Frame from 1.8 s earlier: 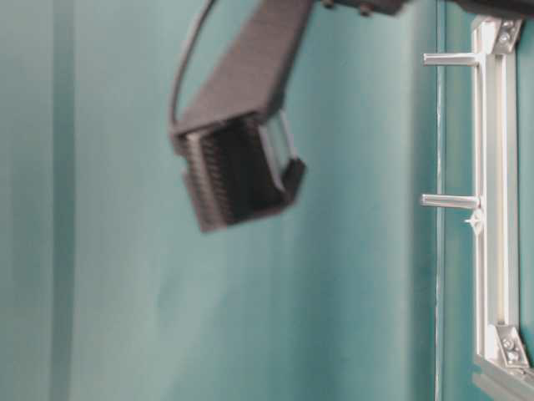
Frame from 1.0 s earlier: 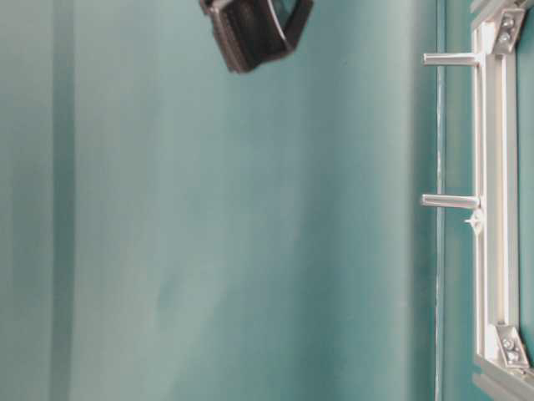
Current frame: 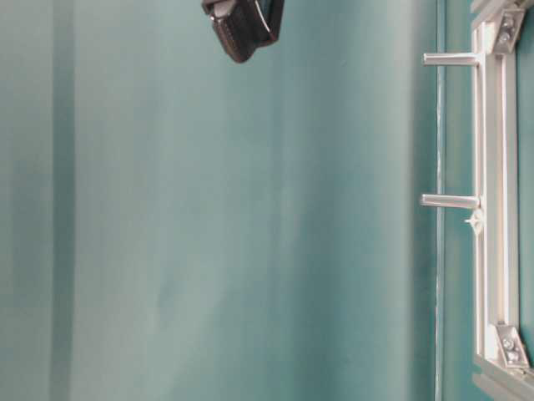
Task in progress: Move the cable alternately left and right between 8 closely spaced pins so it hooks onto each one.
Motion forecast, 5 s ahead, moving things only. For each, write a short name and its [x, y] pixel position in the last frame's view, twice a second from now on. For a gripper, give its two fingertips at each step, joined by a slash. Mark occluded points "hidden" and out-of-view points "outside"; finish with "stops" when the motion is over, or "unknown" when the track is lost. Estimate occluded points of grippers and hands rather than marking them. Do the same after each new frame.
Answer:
robot's right gripper: outside outside outside outside [525, 79]/[531, 54] [532, 146]/outside outside outside outside outside outside

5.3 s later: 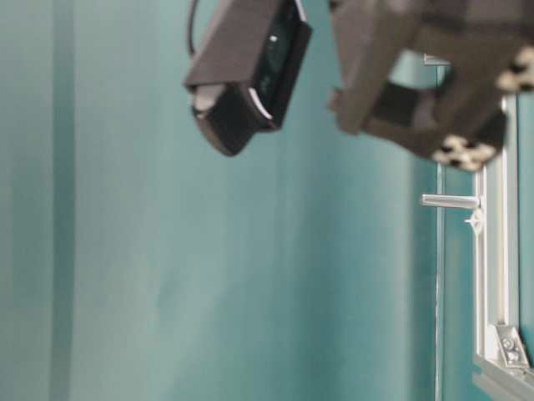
robot's right gripper: outside outside outside outside outside outside outside outside outside outside [503, 344]/[513, 318]

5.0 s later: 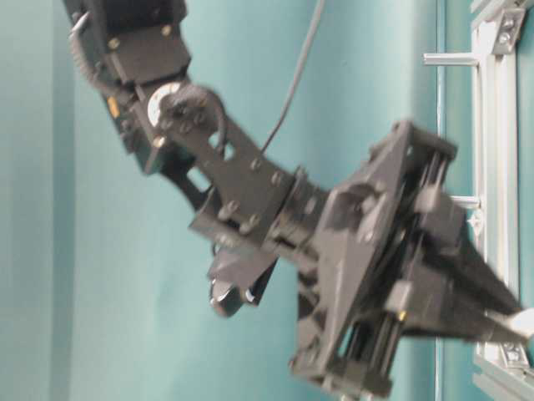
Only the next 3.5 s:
robot's right gripper: [503, 345]/[512, 319] outside/[516, 397] outside outside outside outside outside outside

